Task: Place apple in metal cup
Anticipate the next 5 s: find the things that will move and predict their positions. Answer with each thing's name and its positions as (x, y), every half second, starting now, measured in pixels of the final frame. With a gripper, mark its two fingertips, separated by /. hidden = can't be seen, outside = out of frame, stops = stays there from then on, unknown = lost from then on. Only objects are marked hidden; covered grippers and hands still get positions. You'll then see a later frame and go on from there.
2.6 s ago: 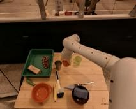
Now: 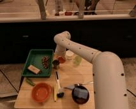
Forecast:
red apple: (61, 60) (61, 60) (61, 59) (58, 59) (56, 59) (54, 60) (56, 62) stops
robot gripper: (57, 59)/(65, 60) (57, 59)/(65, 60) (56, 59)/(65, 60) (54, 59)/(62, 59) (52, 59)/(60, 60) (49, 59)/(58, 60) (46, 59)/(60, 60) (45, 59)/(61, 60) (45, 58)/(62, 59) stops

